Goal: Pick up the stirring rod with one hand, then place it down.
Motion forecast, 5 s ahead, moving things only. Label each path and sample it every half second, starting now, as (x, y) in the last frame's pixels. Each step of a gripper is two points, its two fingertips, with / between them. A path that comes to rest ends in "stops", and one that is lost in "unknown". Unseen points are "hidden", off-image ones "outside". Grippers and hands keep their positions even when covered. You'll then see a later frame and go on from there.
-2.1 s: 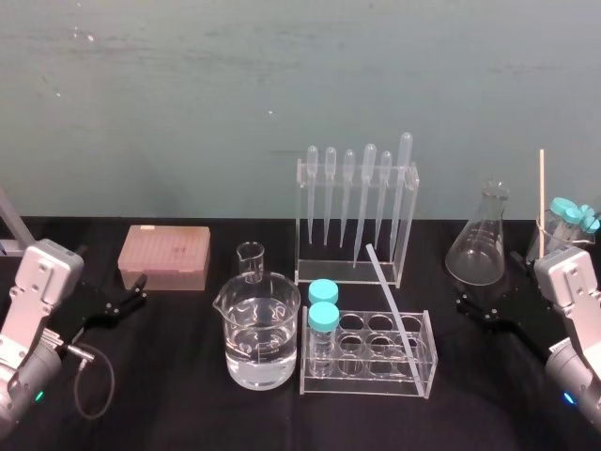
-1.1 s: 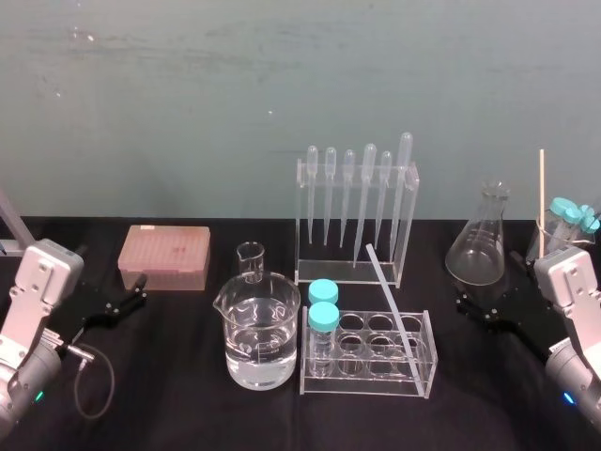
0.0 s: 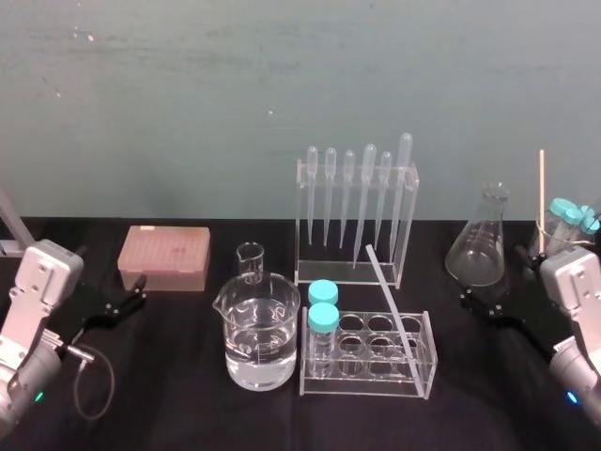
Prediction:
translucent white stirring rod: (395, 319) (395, 319) (395, 319) (395, 319) (395, 319) (395, 319) (397, 319) (399, 318) (397, 260) (416, 199) (425, 219)
robot's right gripper: (460, 276)/(512, 250) (436, 245)/(493, 207) (373, 272)/(412, 239) (354, 283)/(387, 260) (357, 283)/(390, 261) (359, 280)/(384, 263) (368, 275)/(378, 268) (374, 274)/(377, 272) (378, 213)/(381, 211) (404, 155)/(408, 152) (417, 180)/(421, 177)

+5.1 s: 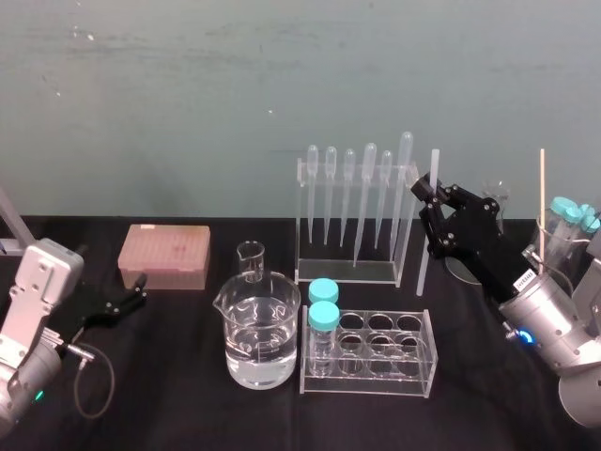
translucent white stirring rod: (427, 223) (427, 222) (427, 221) (426, 220) (426, 220) (426, 220) (426, 220) (426, 220) (426, 220) (426, 221) (421, 240)
robot's right gripper: (417, 180)/(421, 177) (417, 177)/(421, 175) (416, 177)/(420, 174) (416, 176)/(421, 174) (416, 176)/(421, 174) (416, 176)/(421, 174) (416, 176)/(421, 174) (416, 176)/(421, 174) (416, 176)/(421, 174) (416, 177)/(420, 174) (409, 195)/(413, 192)

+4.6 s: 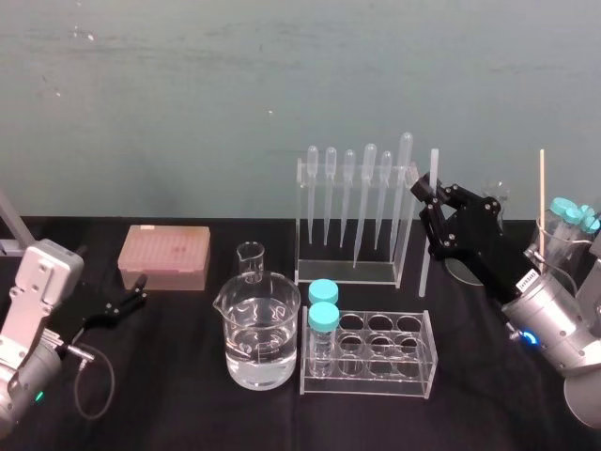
translucent white stirring rod: (428, 223) (419, 244) (412, 264) (402, 281) (395, 295) (394, 305) (395, 315) (395, 320) stops
robot's right gripper: (417, 179)/(421, 176) (404, 200)/(408, 197) (394, 221)/(398, 218) (386, 235)/(389, 232) (368, 257)/(371, 254) (366, 263)/(369, 260) (365, 262)/(370, 258) (354, 267)/(374, 249) (349, 269)/(382, 239) (410, 216)/(456, 194) (440, 266)/(486, 251)

